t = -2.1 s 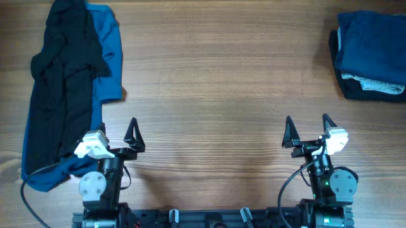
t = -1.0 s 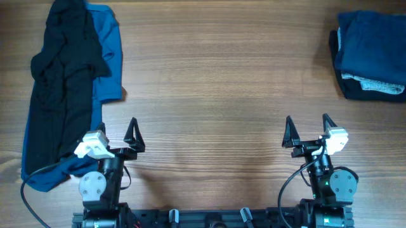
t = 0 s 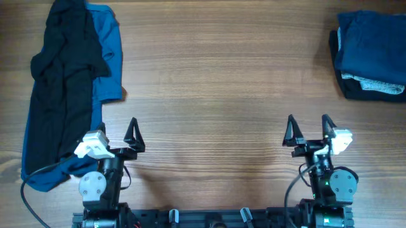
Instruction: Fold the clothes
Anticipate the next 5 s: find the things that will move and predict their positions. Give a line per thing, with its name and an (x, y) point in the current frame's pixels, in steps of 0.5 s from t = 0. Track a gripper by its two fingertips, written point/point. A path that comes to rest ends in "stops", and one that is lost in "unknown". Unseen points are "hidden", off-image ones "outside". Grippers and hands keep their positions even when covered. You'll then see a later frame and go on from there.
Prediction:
black t-shirt: (64, 85) (64, 85) (64, 85) (64, 85) (64, 85) (64, 85) (64, 85) (92, 74) (145, 52) (177, 57) (178, 55)
robot's left gripper: (103, 123)/(132, 119) (105, 117)/(133, 113) (109, 71)/(139, 61) (96, 56)/(117, 43) (42, 69)/(64, 49) (40, 65)/(62, 50) (53, 60)/(53, 60) (4, 9)/(4, 9) outside outside outside
robot's right gripper: (292, 116)/(323, 116) (285, 115)/(311, 110) (265, 59)/(288, 54) (252, 32)/(275, 30) (226, 50)/(253, 44) (224, 54)/(251, 49) (224, 52)/(251, 48) (223, 47)/(250, 44) (264, 41)/(295, 40) (259, 45)/(283, 46) (232, 43)/(242, 36)

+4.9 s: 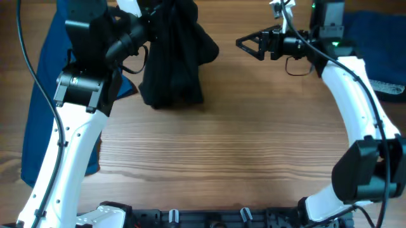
black t-shirt: (176, 54) (182, 56) (179, 56) (215, 72) (226, 77) (228, 77) (226, 78) (223, 80) (219, 81) (214, 76) (216, 68)
robot's left gripper: outside outside outside (153, 19)/(159, 18) (171, 53)/(182, 54) (179, 80)/(190, 83) (172, 52)/(172, 52) (118, 25)/(118, 25) (102, 39)/(102, 39) (150, 11)/(150, 11) (136, 31)/(167, 30)
robot's right gripper: (238, 42)/(250, 37) (215, 50)/(221, 46) (207, 49)/(207, 49) (251, 24)/(251, 24) (269, 32)/(269, 32) (269, 33)/(269, 33) (272, 32)/(272, 32) (317, 39)/(318, 39) (344, 58)/(344, 58) (317, 23)/(317, 23) (295, 28)/(325, 37)

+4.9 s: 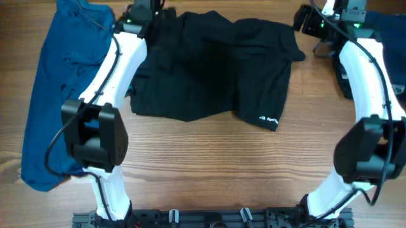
black t-shirt: (215, 68) (218, 67) (221, 67) (224, 64) (227, 62) (227, 61) (227, 61) (227, 60) stops
robot's left gripper: (140, 16)/(171, 14) (134, 96)/(164, 86) (148, 114)/(165, 106) (152, 67)/(153, 67) (134, 82)/(157, 74) (141, 83)/(161, 82) (136, 69)/(151, 70) (139, 65)/(140, 65) (134, 65)/(134, 65) stops
robot's right gripper: (296, 16)/(325, 25) (293, 71)/(316, 80) (283, 78)/(306, 85) (282, 76)/(304, 84) (281, 76)/(303, 84) (281, 76)/(303, 83) (281, 74)/(303, 81) (281, 74)/(303, 81) (278, 85)/(299, 93) (248, 112)/(266, 116) (246, 113)/(259, 118)

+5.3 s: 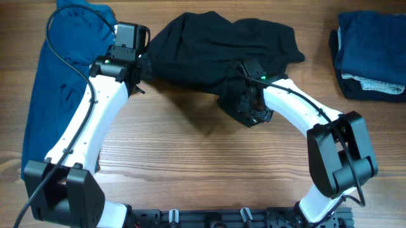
black t-shirt: (226, 58) (226, 58) (221, 52) (218, 56) (226, 47) (235, 16) (232, 34) (230, 52) (224, 58) (219, 81) (218, 81)
robot's left gripper: (135, 65)/(135, 65) (135, 65)/(135, 65) (127, 50)/(127, 50) (71, 19)/(71, 19) outside outside (123, 49)/(123, 49) (129, 69)/(129, 69) (129, 70)/(129, 70) (131, 97)/(131, 97) (133, 111)/(133, 111)
robot's right gripper: (248, 113)/(256, 117) (252, 121)/(253, 121) (279, 66)/(280, 66) (383, 4)/(383, 4) outside outside (320, 20)/(320, 20) (328, 3)/(329, 3) (334, 44)/(335, 44) (305, 112)/(305, 112) (309, 113)/(310, 113)

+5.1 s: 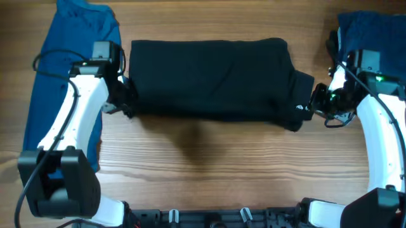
robot's left gripper: (129, 105)/(129, 104) (129, 88)/(129, 88) (114, 90)/(142, 78) (115, 42)/(145, 33) (127, 41)/(153, 34) (128, 45)/(151, 40) (139, 45)/(139, 45) (127, 42)/(127, 42) (138, 48)/(138, 48) (139, 46)/(139, 46) (138, 45)/(138, 45)
robot's right gripper: (312, 108)/(312, 108) (309, 98)/(309, 98) (299, 88)/(319, 98) (287, 24)/(315, 22) (274, 31)/(299, 28) (274, 36)/(298, 34) (276, 36)/(296, 34) (270, 32)/(289, 31) (265, 48)/(281, 48) (273, 41)/(287, 42) (279, 45)/(279, 45)

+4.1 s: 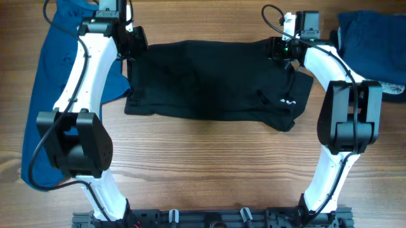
black t-shirt: (217, 82) (216, 82) (216, 83) (216, 87) (216, 95) (215, 95) (216, 95) (218, 94) (222, 90) stops
robot's left gripper: (139, 48)/(139, 48) (139, 46)/(139, 46) (137, 43)/(137, 43) (123, 60)/(123, 60) (116, 65)/(116, 65) (117, 81)/(117, 81) (121, 77)/(121, 77) (121, 77)/(121, 77) (122, 74)/(122, 74) stops
robot's right gripper: (267, 47)/(283, 47) (274, 44)/(285, 45) (279, 46)/(279, 46) (305, 54)/(306, 54) (292, 88)/(294, 88) (290, 63)/(299, 67) (280, 61)/(289, 63) (275, 65)/(275, 65) (280, 21)/(280, 21) (279, 19)/(297, 19) (273, 32)/(285, 34)

